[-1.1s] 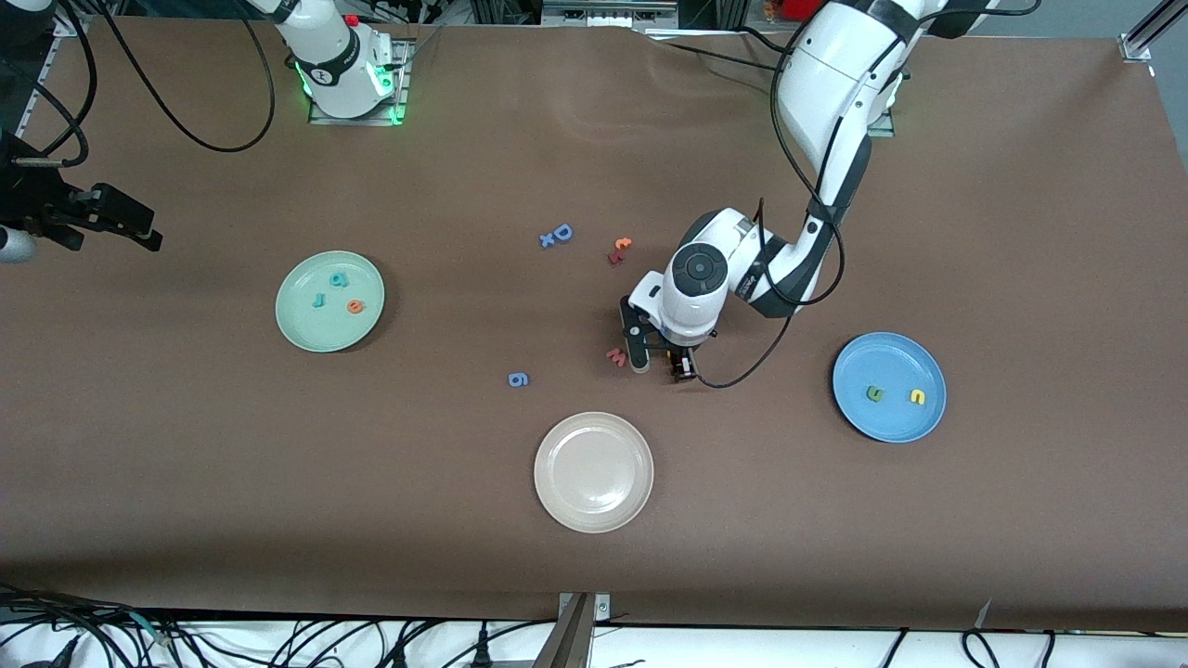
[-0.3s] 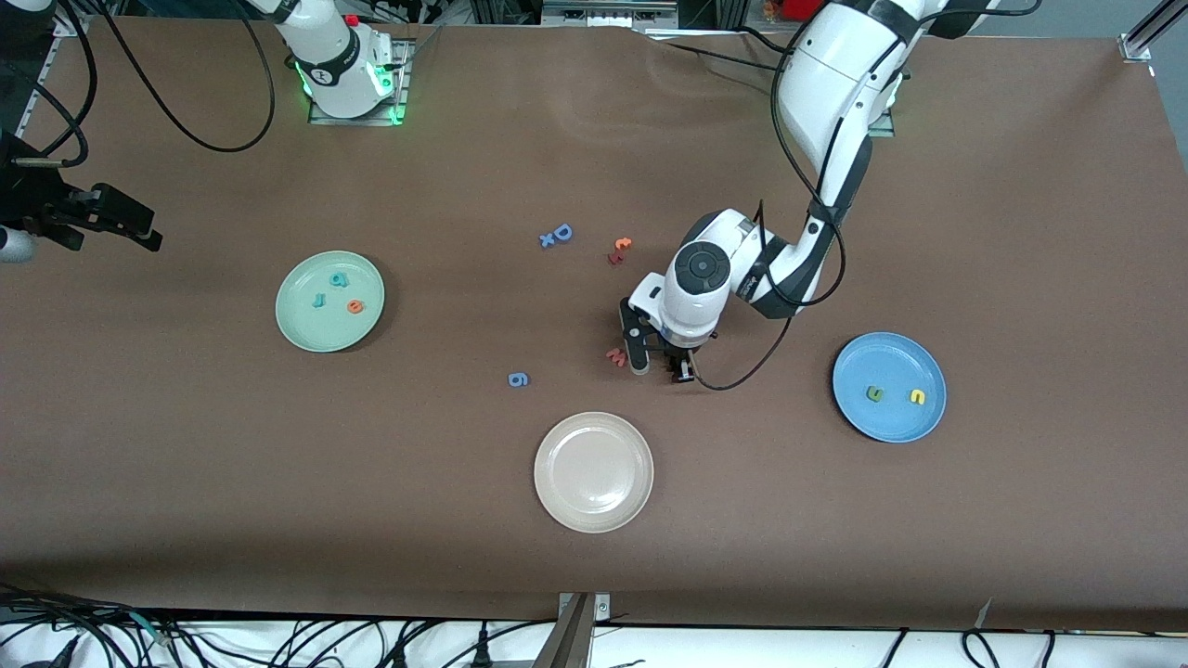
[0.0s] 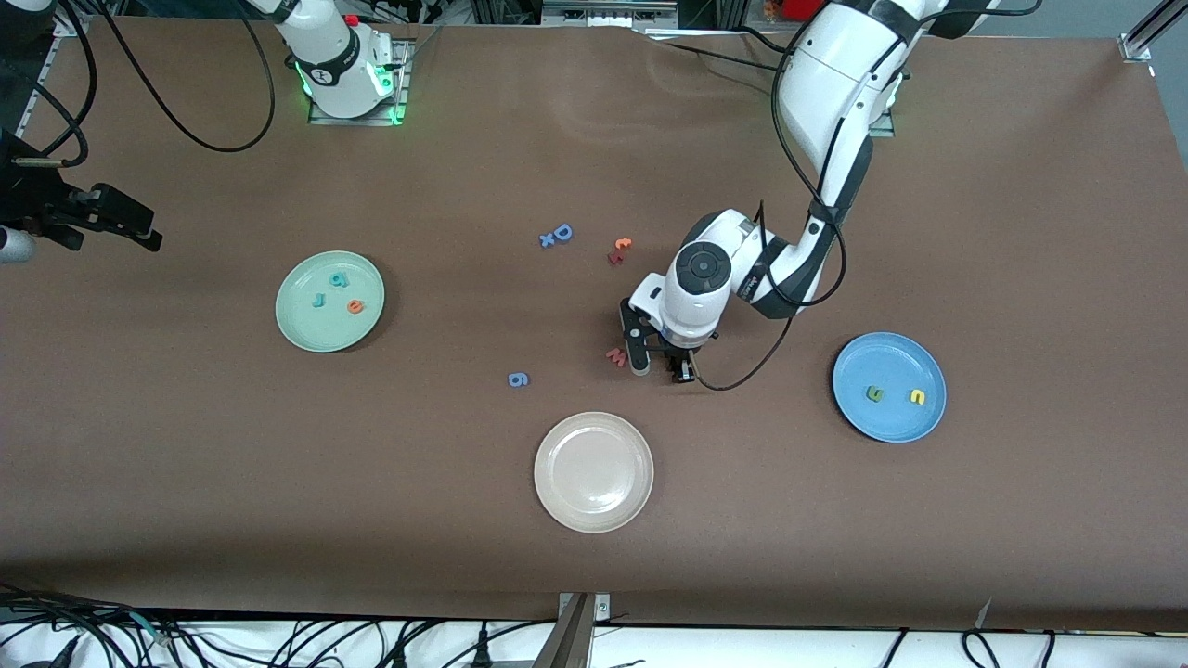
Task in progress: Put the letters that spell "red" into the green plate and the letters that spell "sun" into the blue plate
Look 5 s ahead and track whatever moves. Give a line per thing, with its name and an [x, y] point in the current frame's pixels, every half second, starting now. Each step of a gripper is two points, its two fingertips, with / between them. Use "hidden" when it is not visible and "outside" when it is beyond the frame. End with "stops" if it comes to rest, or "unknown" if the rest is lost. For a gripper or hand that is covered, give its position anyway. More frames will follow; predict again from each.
robot's left gripper: [670, 355]/[673, 368] [672, 357]/[675, 370] [727, 390]/[732, 401] [822, 409]/[829, 419] [894, 405]/[906, 420] [867, 384]/[902, 423] [881, 361]/[931, 386] [939, 304]/[1002, 320] [974, 311]/[1045, 321] [978, 317]/[1051, 321] [980, 327]/[1052, 324]

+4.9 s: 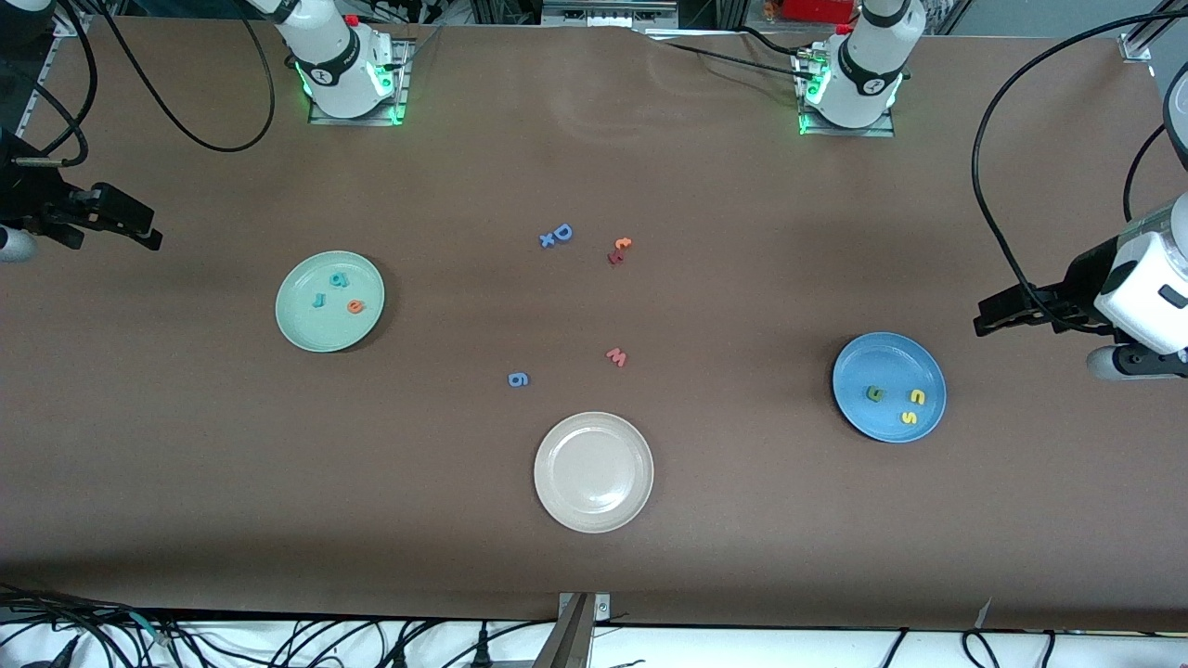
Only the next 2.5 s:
robot's left gripper: [979, 327]/[1051, 324] [989, 327]/[1062, 323] [1010, 315]/[1084, 312] [978, 288]/[1054, 290] [975, 256]/[1051, 257] [959, 255]/[1032, 257]

